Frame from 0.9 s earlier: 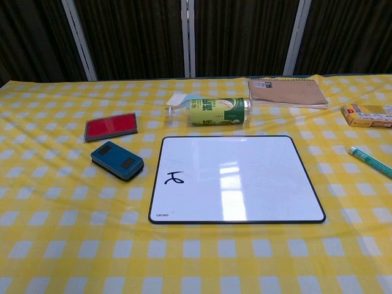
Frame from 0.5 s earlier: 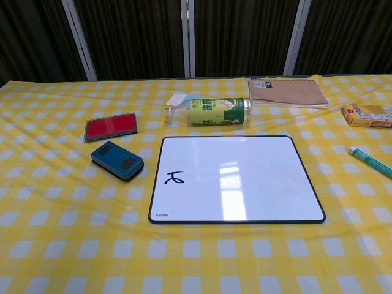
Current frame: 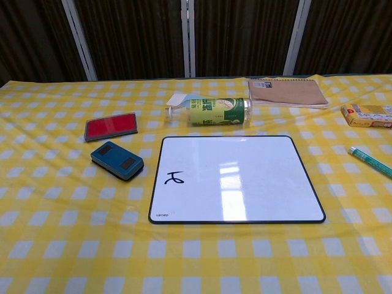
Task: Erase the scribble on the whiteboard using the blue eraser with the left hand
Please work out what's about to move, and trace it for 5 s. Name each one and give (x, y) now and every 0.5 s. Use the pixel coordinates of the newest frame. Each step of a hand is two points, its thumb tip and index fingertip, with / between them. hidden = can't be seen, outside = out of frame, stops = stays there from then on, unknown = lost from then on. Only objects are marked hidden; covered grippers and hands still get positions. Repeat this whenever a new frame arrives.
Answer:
blue eraser: (117, 161) (117, 161) (117, 161) (117, 161) (117, 161) (118, 160) (136, 151) (179, 163) (200, 179) (182, 172) (193, 180)
left robot hand: outside (0, 126)/(40, 92) (46, 147)/(83, 119) (83, 163)/(118, 138) (98, 168)/(130, 146) (105, 168)/(132, 150) (126, 160)/(147, 141) (168, 174)/(188, 151) (190, 190)/(210, 166) (171, 183)/(191, 160) (182, 191)/(203, 169)

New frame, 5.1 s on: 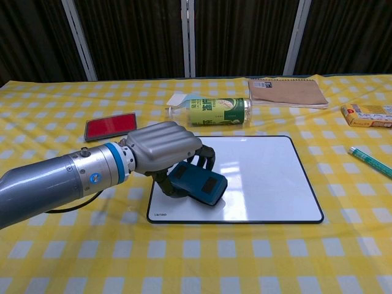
blue eraser: (198, 183) (194, 183) (185, 177) (207, 181) (196, 172) (197, 174) (213, 190) (185, 184) (136, 149) (121, 159) (116, 163)
left robot hand: (187, 194)/(208, 171) (183, 194)/(204, 170) (176, 187)/(195, 165) (197, 191)/(217, 169) (186, 183)/(206, 161) (187, 184)/(206, 162) (203, 201)/(224, 178) (176, 196)/(196, 171) (128, 160)/(145, 133) (106, 165)/(130, 125) (79, 157)/(104, 102)

